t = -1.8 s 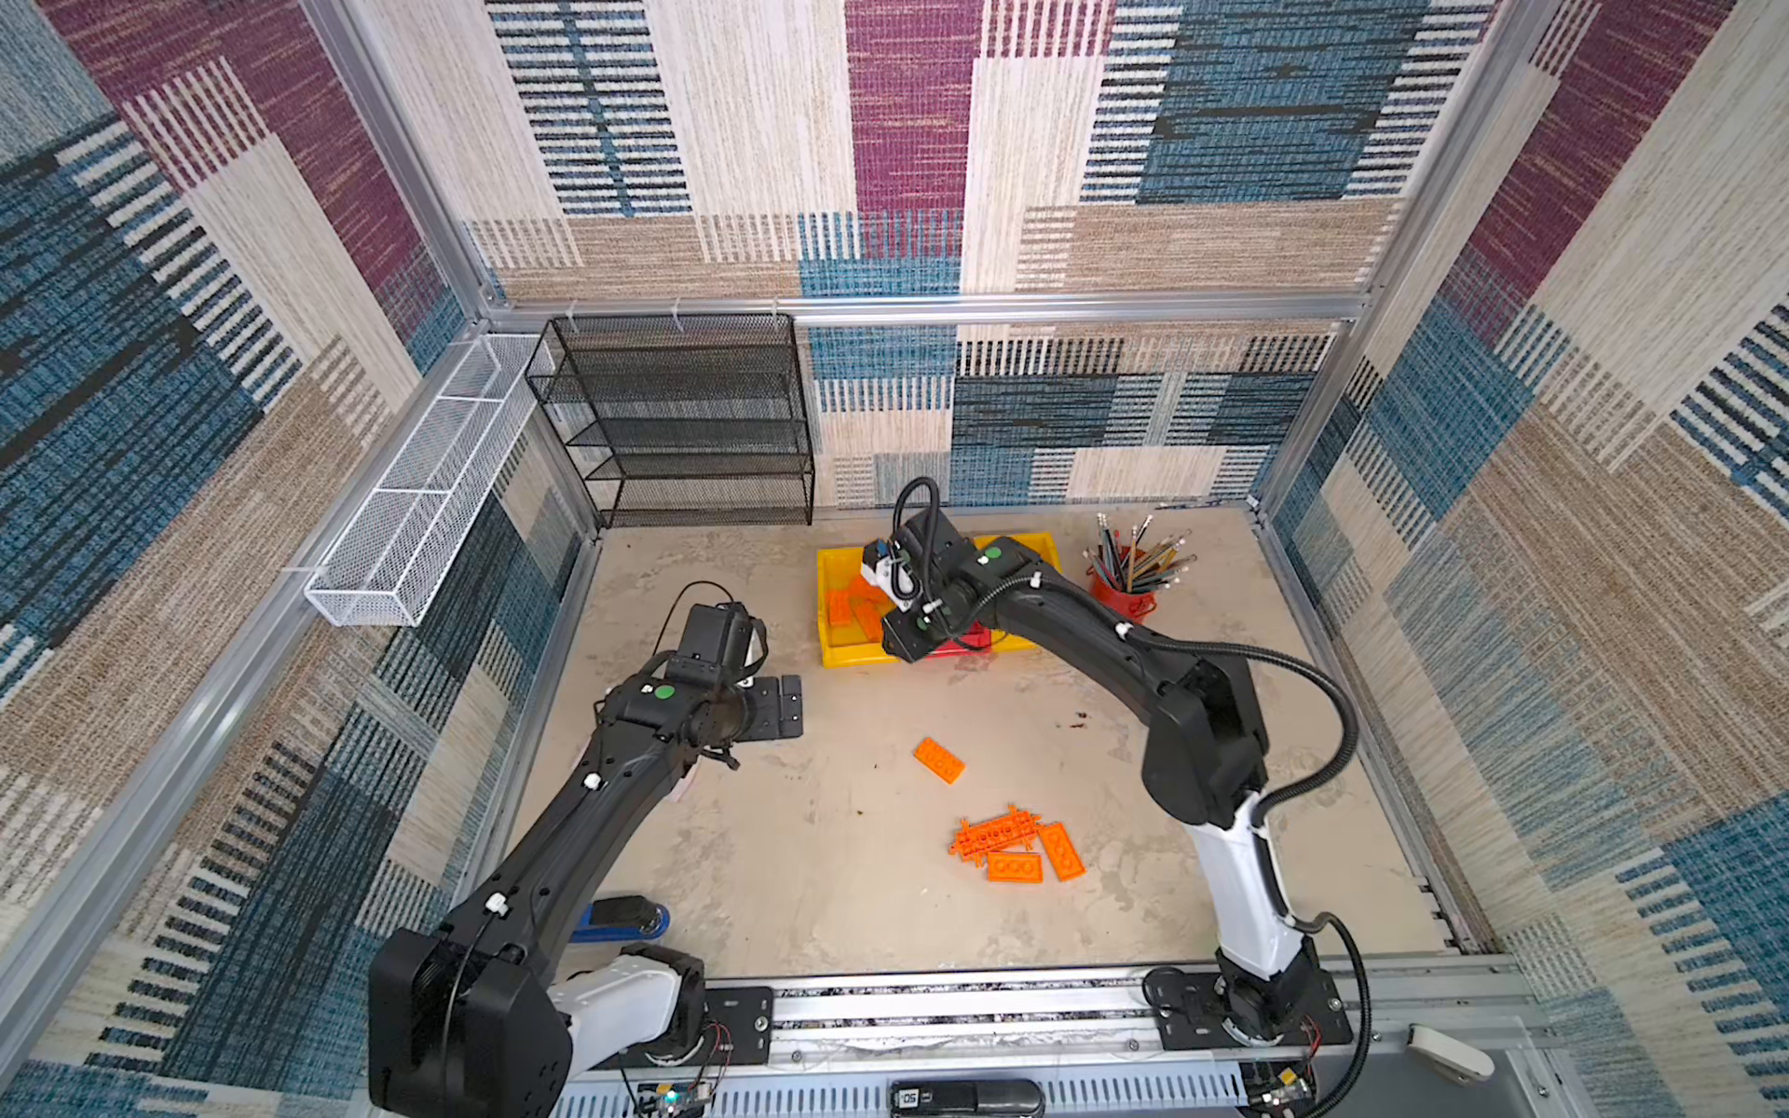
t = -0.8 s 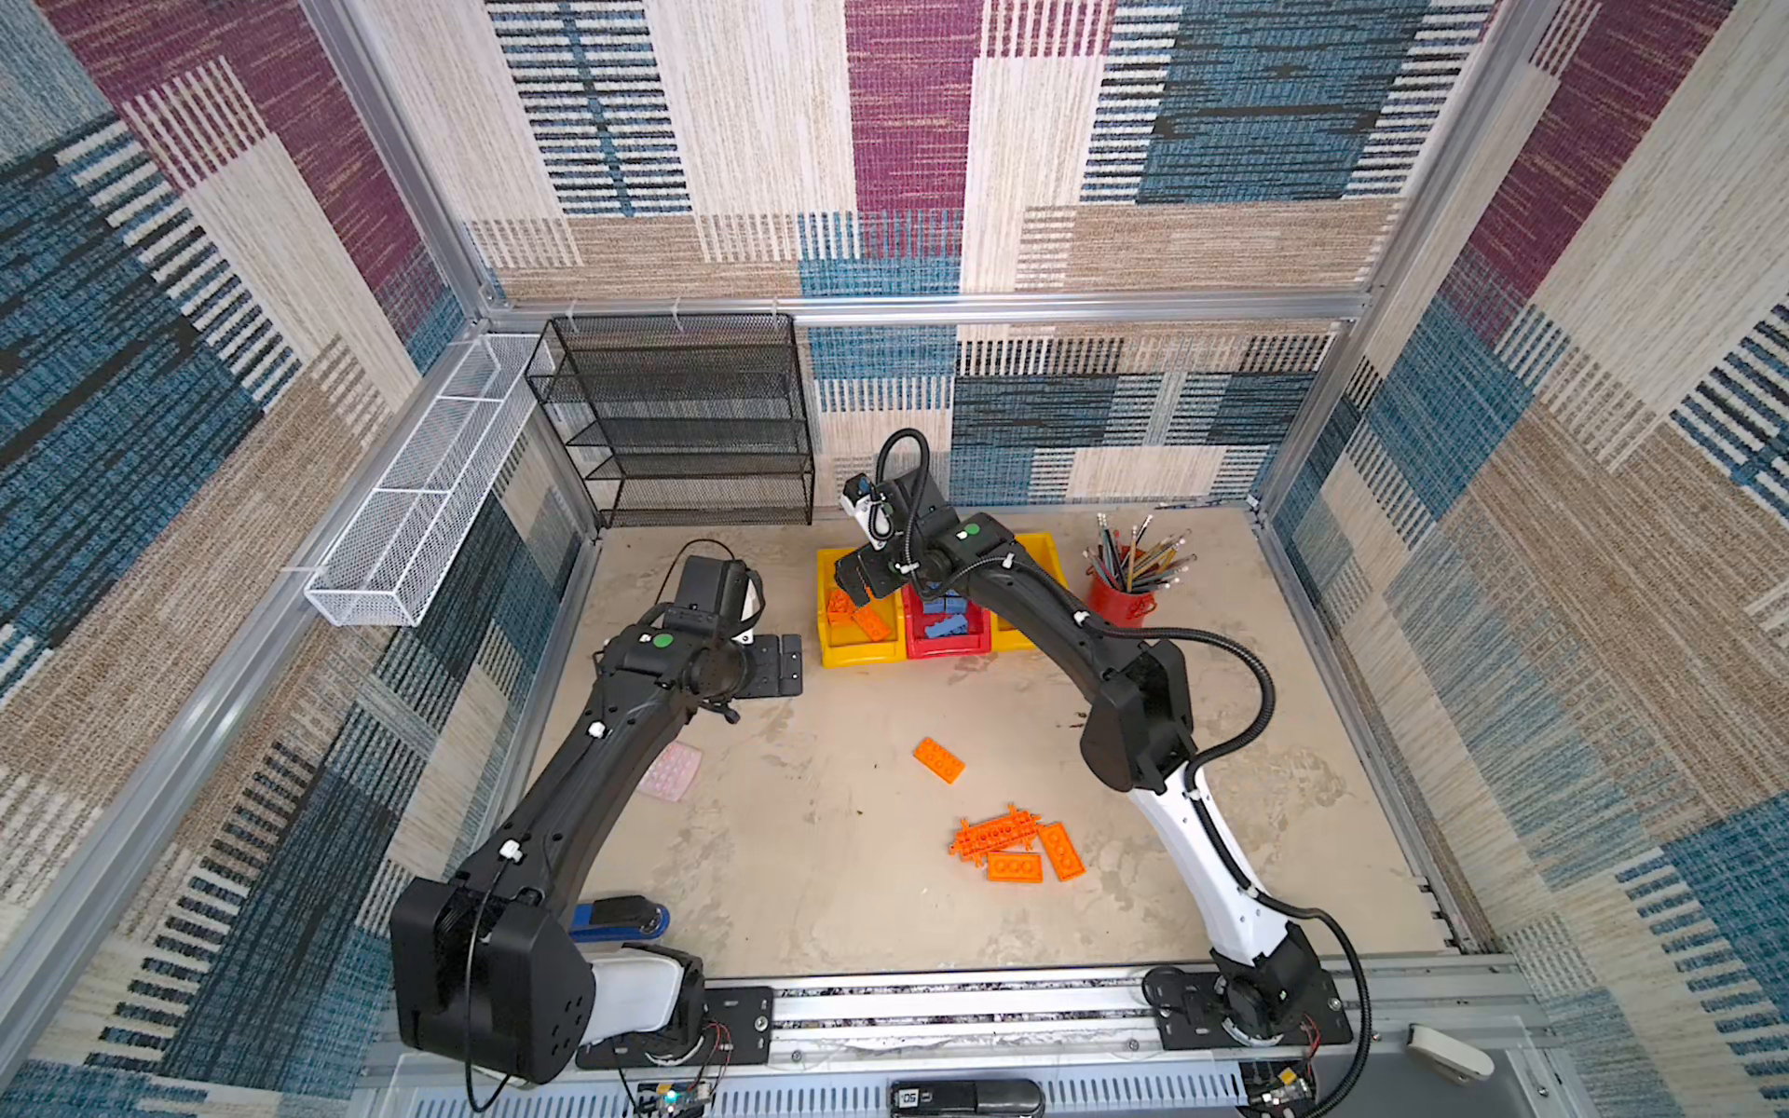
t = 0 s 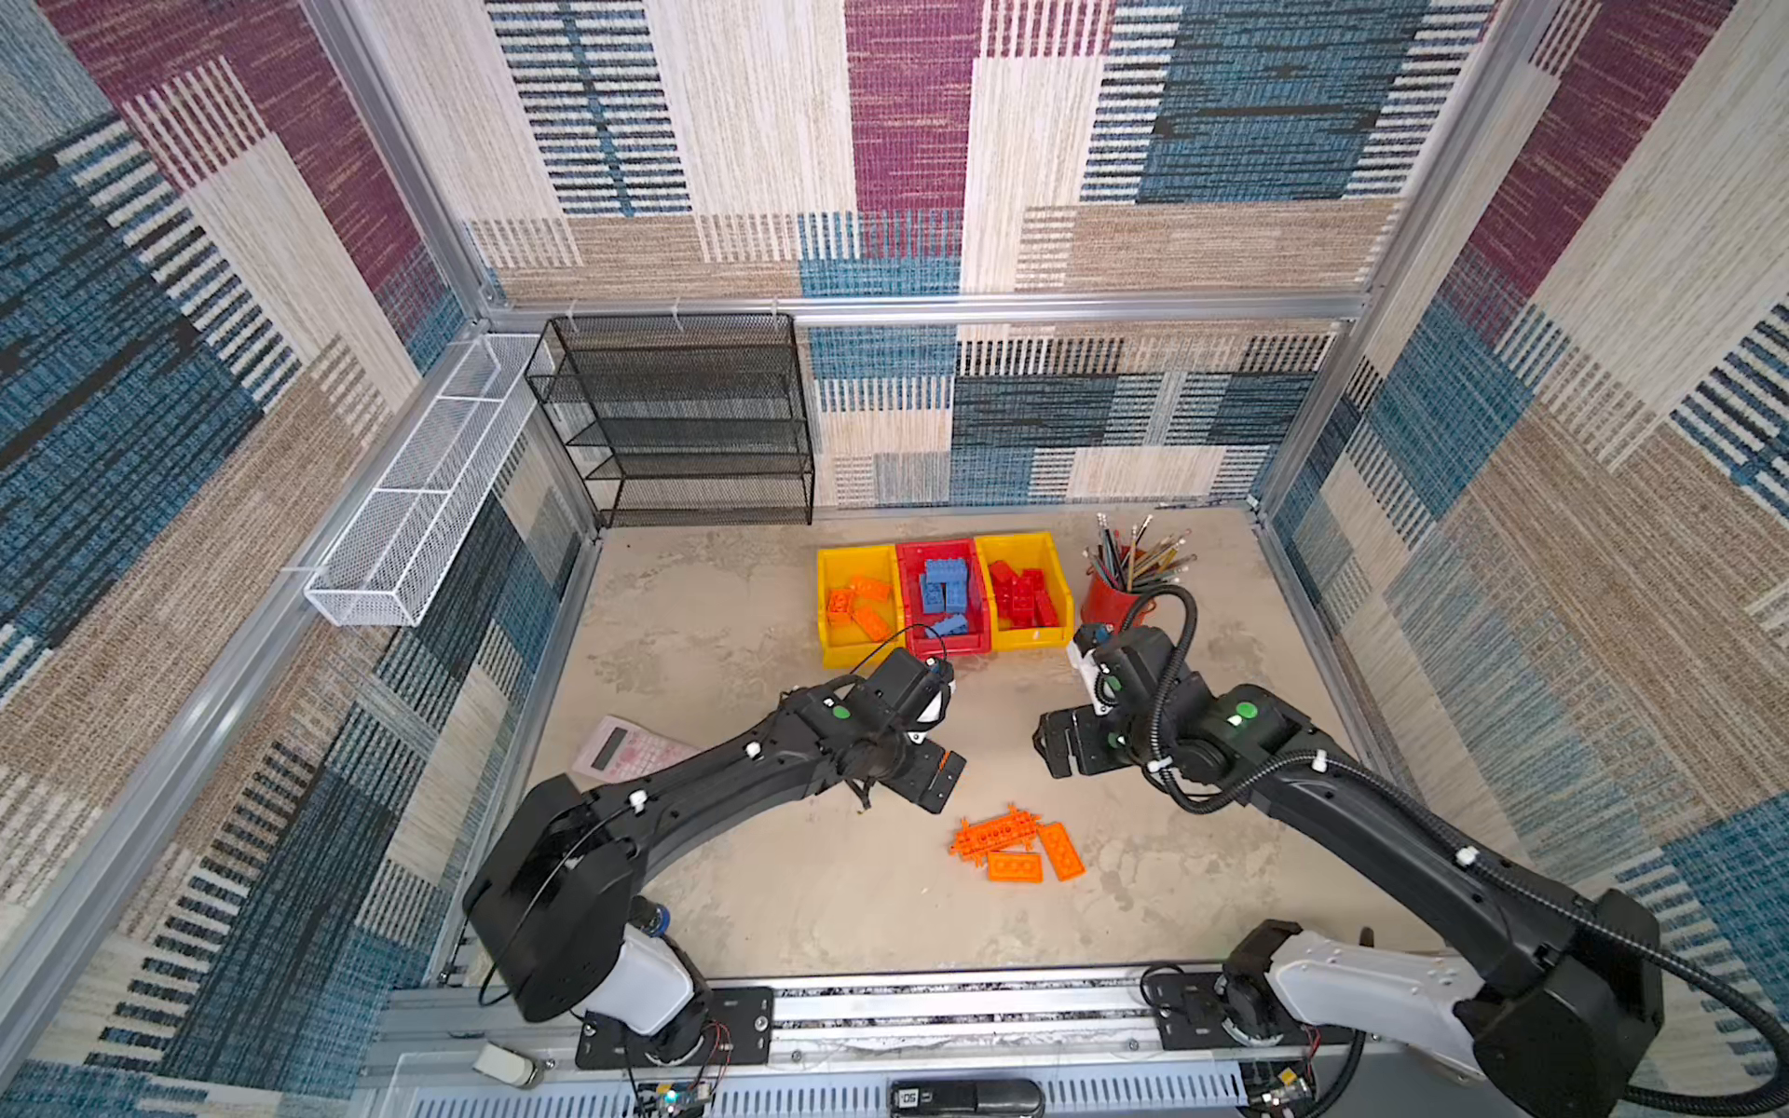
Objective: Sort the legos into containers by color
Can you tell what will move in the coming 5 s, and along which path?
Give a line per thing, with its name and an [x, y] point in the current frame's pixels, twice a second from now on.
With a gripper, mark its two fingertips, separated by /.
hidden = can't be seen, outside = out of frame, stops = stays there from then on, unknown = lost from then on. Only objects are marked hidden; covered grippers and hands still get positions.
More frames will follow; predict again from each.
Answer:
orange lego brick: [939, 760] hidden hidden hidden hidden [867, 616] stops
left gripper: [936, 808]/[962, 760] [956, 791]/[978, 752] [951, 789]/[973, 754] [940, 783]/[963, 749] [900, 678]/[916, 641] [872, 595]/[885, 554] [880, 583]/[892, 537] [850, 629]/[860, 575] [805, 757]/[809, 696] [797, 789]/[797, 725] [794, 793]/[797, 729]
right gripper: [1054, 777]/[1037, 721] [1082, 788]/[1071, 727] [1080, 779]/[1071, 718] [1077, 771]/[1069, 709] [1058, 746]/[1052, 688] [1036, 712]/[1030, 654] [1030, 700]/[1023, 644] [1026, 748]/[1020, 690] [979, 820]/[971, 764] [961, 847]/[950, 789] [949, 845]/[943, 789]

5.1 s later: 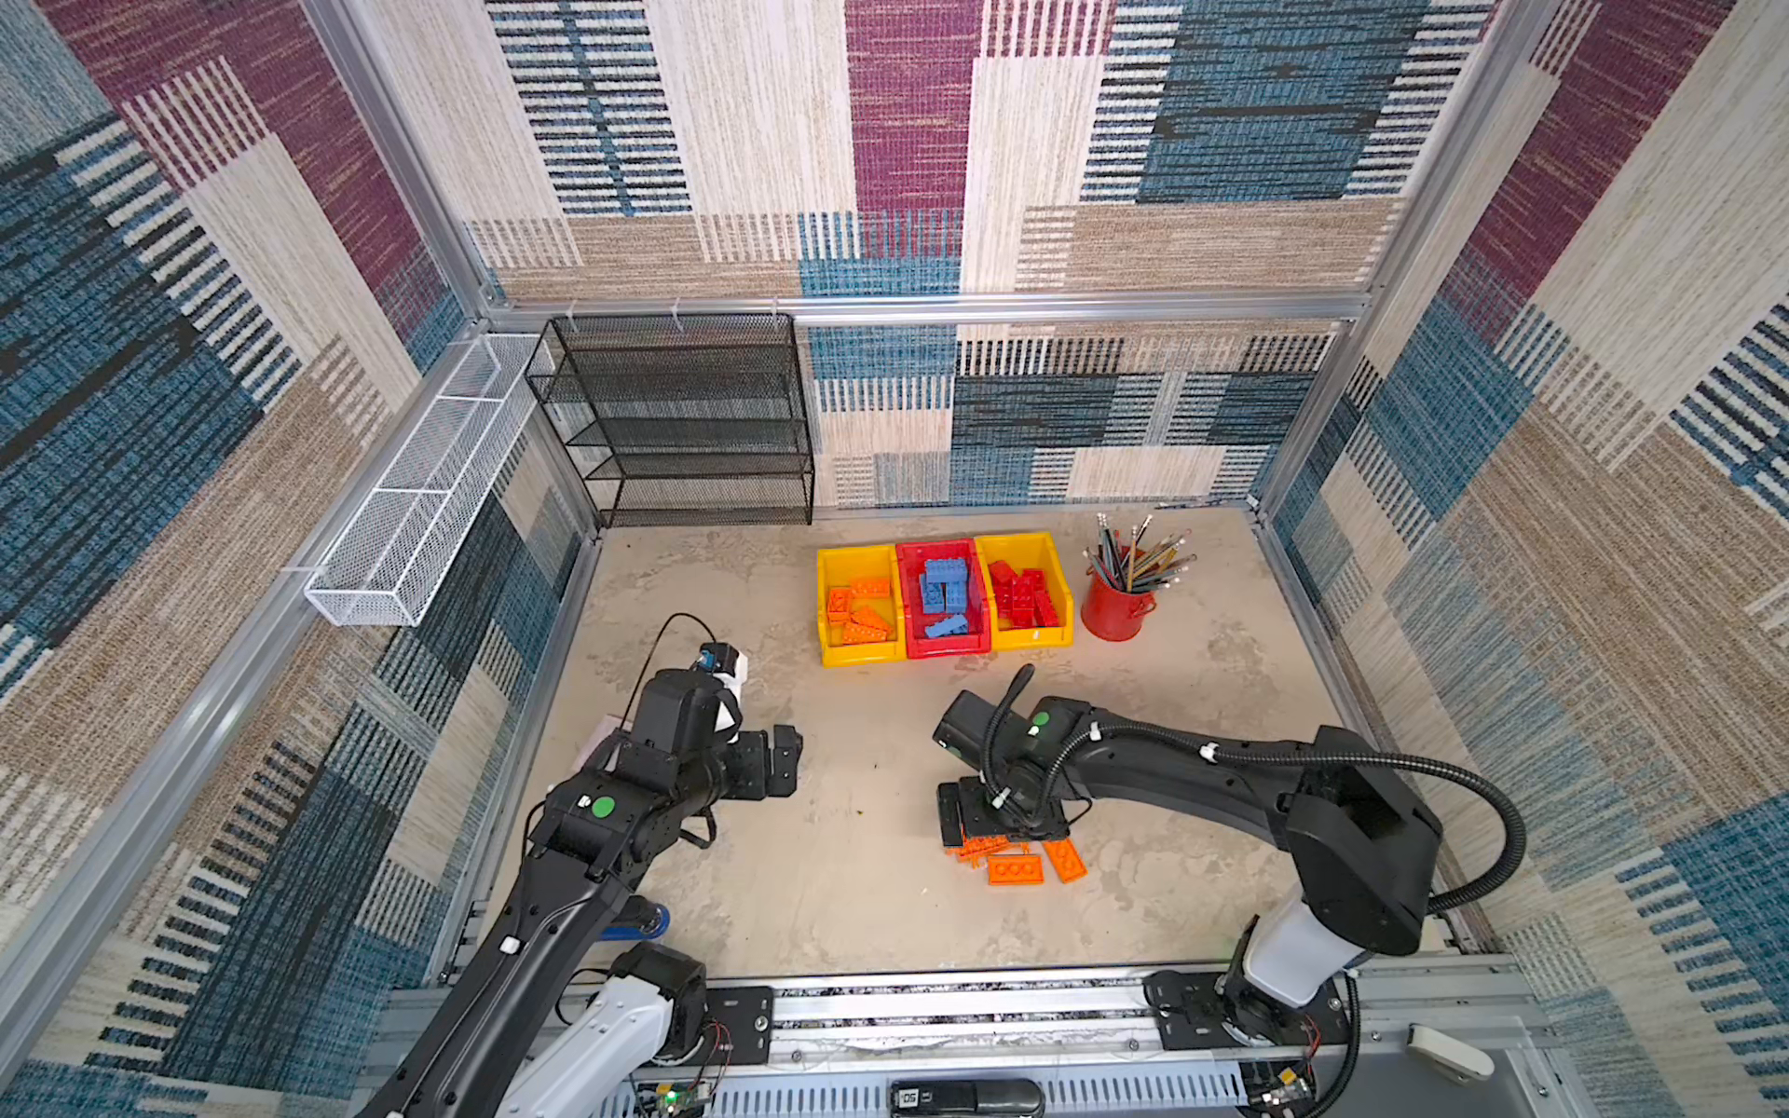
long orange lego piece: [995, 833] hidden [976, 827] [969, 778] [967, 758] [948, 725] [878, 633] [861, 608] stops
orange lego brick: [1015, 869] [1015, 872] [997, 847] [995, 797] [1007, 791] [1018, 791] [1020, 791] [1020, 791] [1020, 791] [1020, 791] hidden
left gripper: [794, 794]/[797, 729] [796, 794]/[801, 729] [790, 796]/[795, 729] [793, 790]/[796, 725] [797, 780]/[800, 716] [799, 770]/[802, 709] [802, 742]/[802, 683] [802, 706]/[802, 650] [850, 738]/[858, 679] [914, 855]/[936, 797] [897, 852]/[914, 791]
right gripper: [948, 844]/[942, 788] [950, 860]/[949, 804] [933, 839]/[930, 785] [926, 777]/[921, 728] [934, 760]/[924, 711] [927, 716]/[914, 673] [880, 633]/[869, 591] [845, 590]/[831, 546] [942, 685]/[925, 634] [1032, 822]/[1017, 769] [1006, 808]/[992, 760]

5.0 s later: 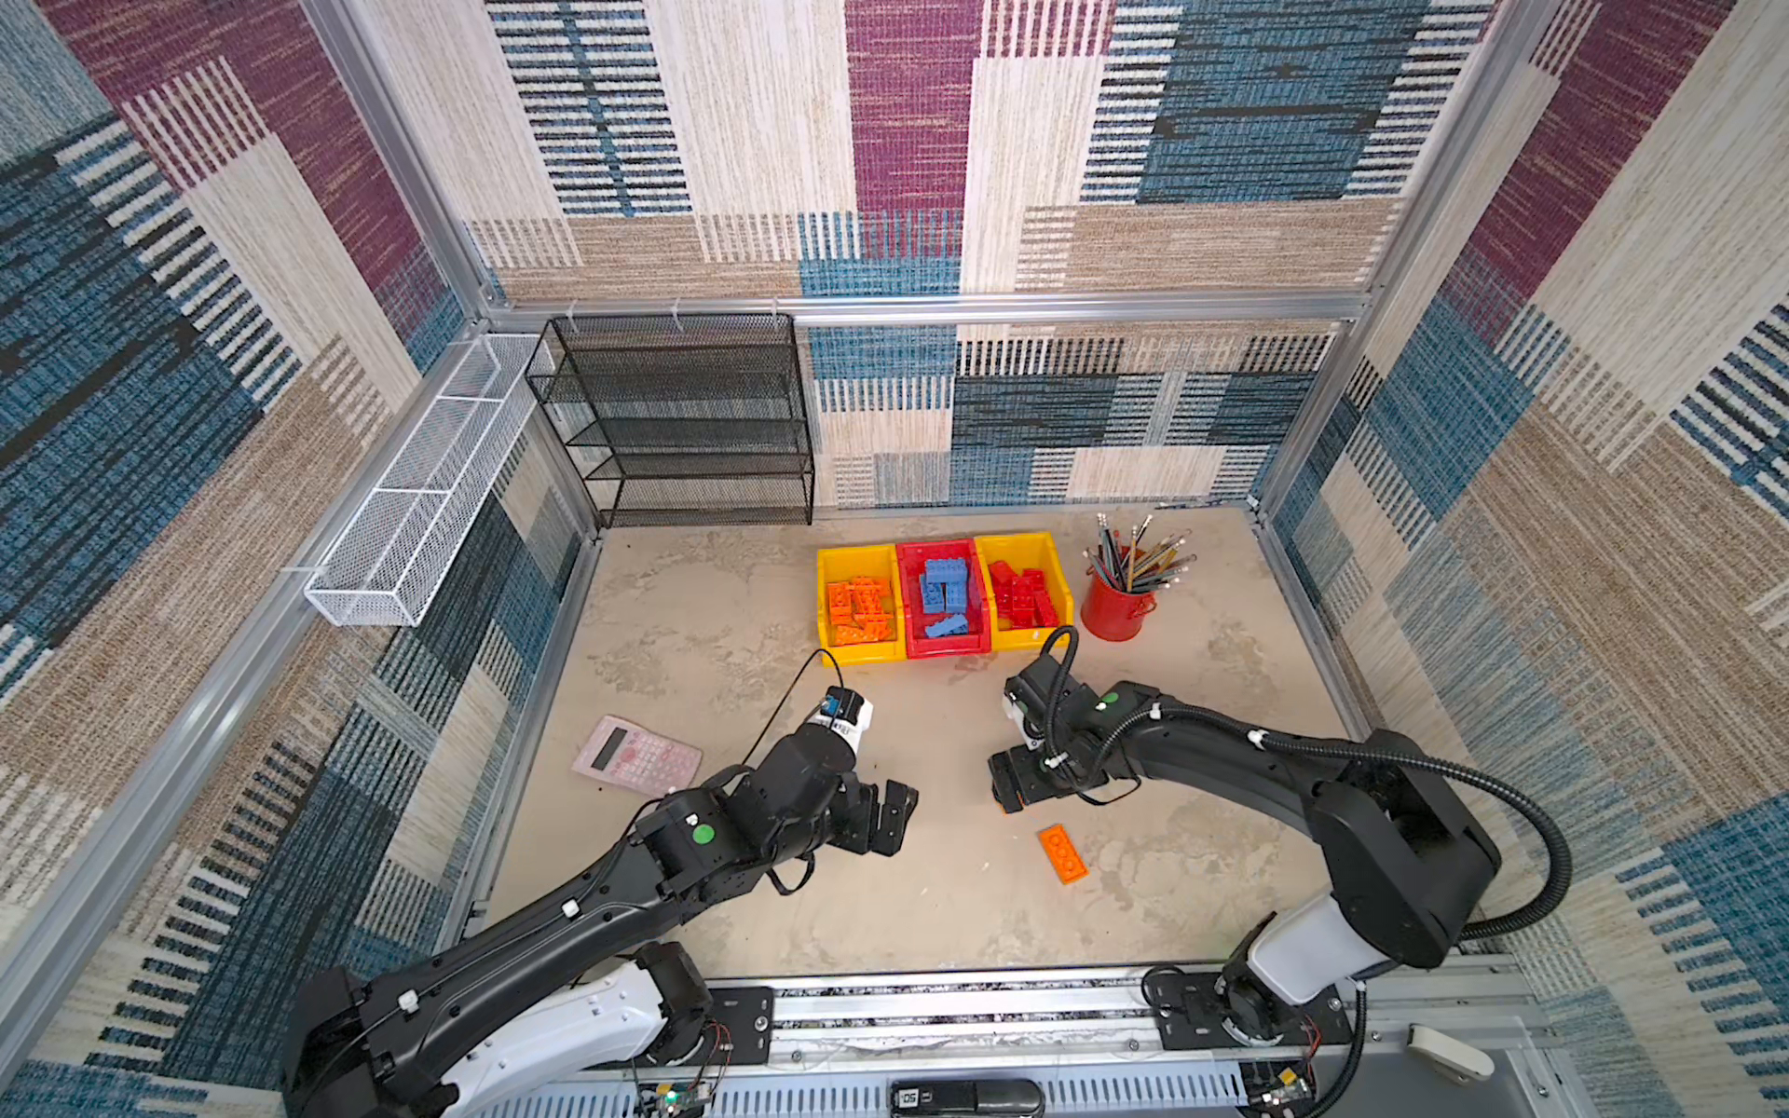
left gripper: [897, 852]/[914, 791] [883, 858]/[900, 797] [867, 844]/[881, 780] [827, 785]/[830, 721] [800, 755]/[800, 690] [797, 771]/[805, 710] [889, 855]/[914, 799] [911, 875]/[939, 819] [889, 857]/[913, 797] [845, 792]/[856, 732] [812, 742]/[817, 686]
right gripper: [1006, 808]/[992, 760] [998, 819]/[984, 774] [959, 741]/[945, 696] [869, 643]/[855, 604] [827, 609]/[813, 570] [881, 640]/[864, 595] [1034, 833]/[1020, 777] [1054, 883]/[1048, 827] [1025, 839]/[1015, 788] [925, 713]/[911, 666] [868, 621]/[854, 579]

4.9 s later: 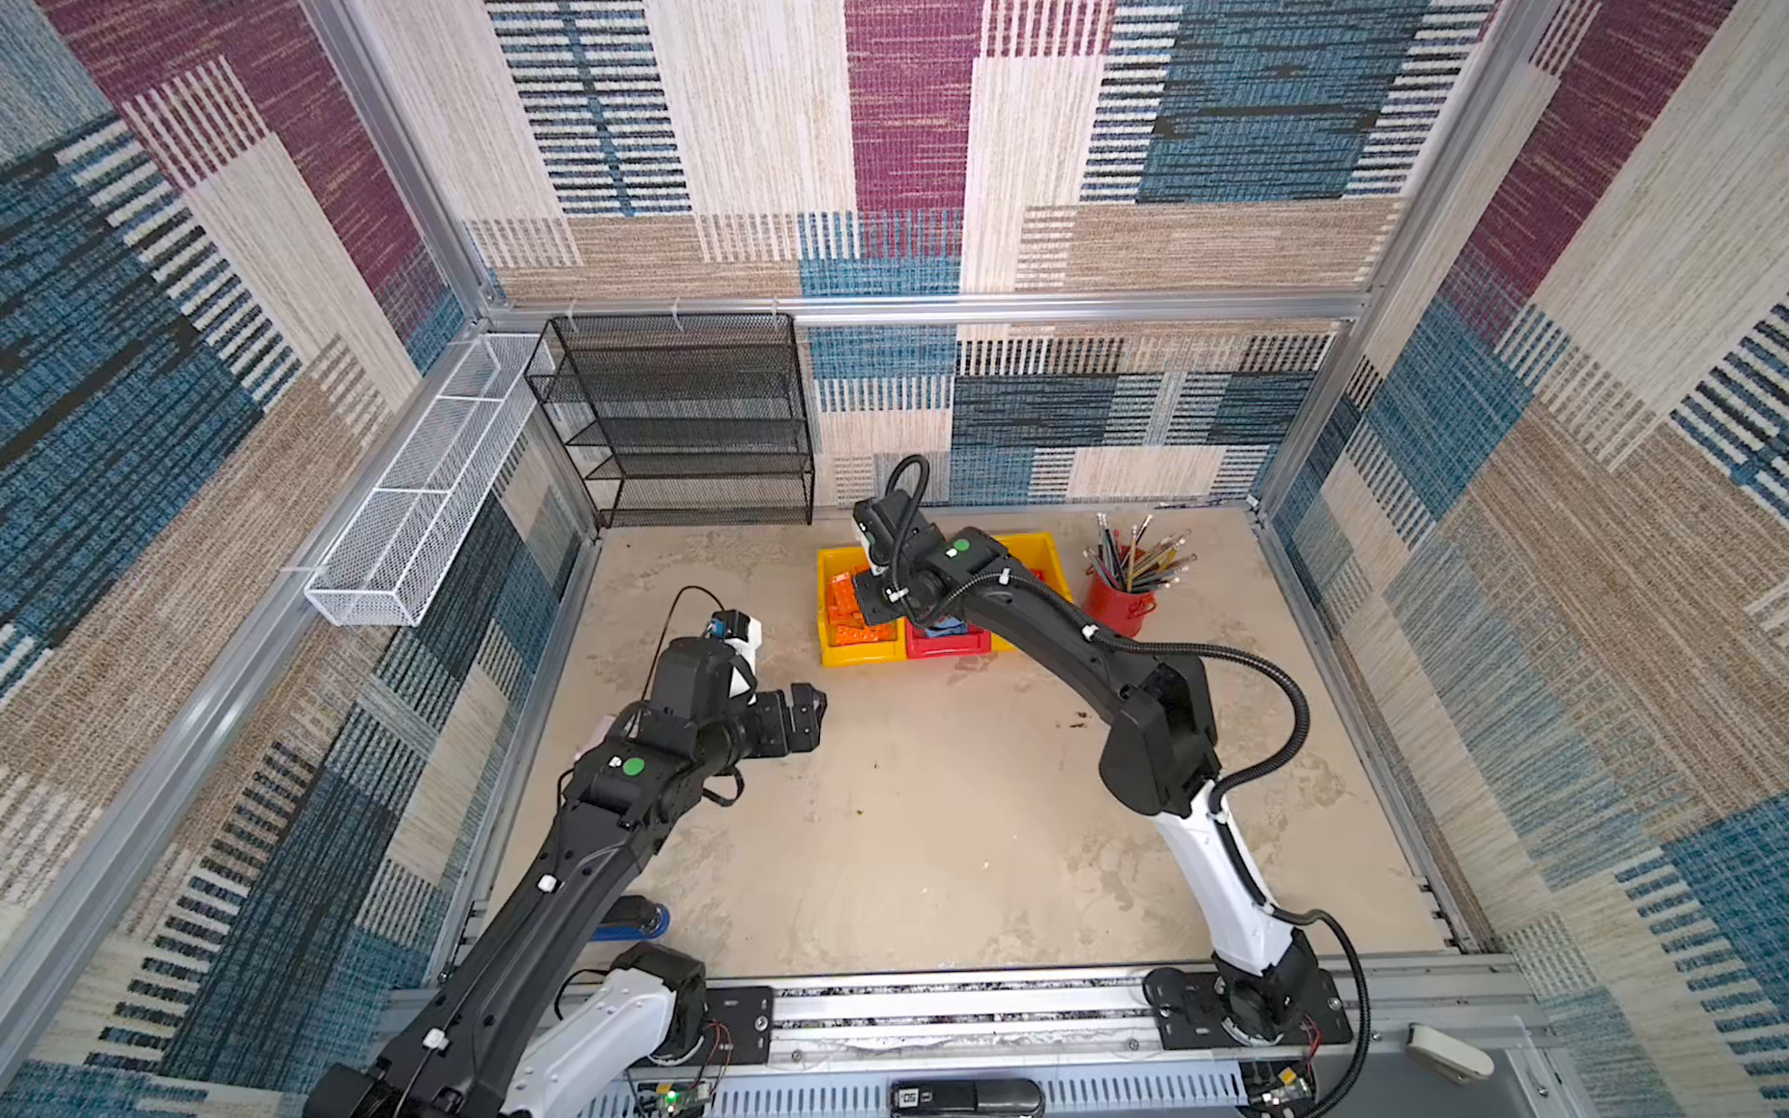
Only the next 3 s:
left gripper: [816, 746]/[822, 690] [788, 713]/[788, 660] [765, 722]/[759, 669] [748, 736]/[738, 683] [752, 745]/[742, 692] [750, 723]/[742, 672] [750, 713]/[742, 662]
right gripper: [869, 623]/[855, 581] [858, 607]/[844, 565] [918, 659]/[901, 610] [1012, 714]/[999, 657] [1110, 725]/[1111, 666] [1142, 715]/[1148, 656] [1145, 712]/[1149, 651]

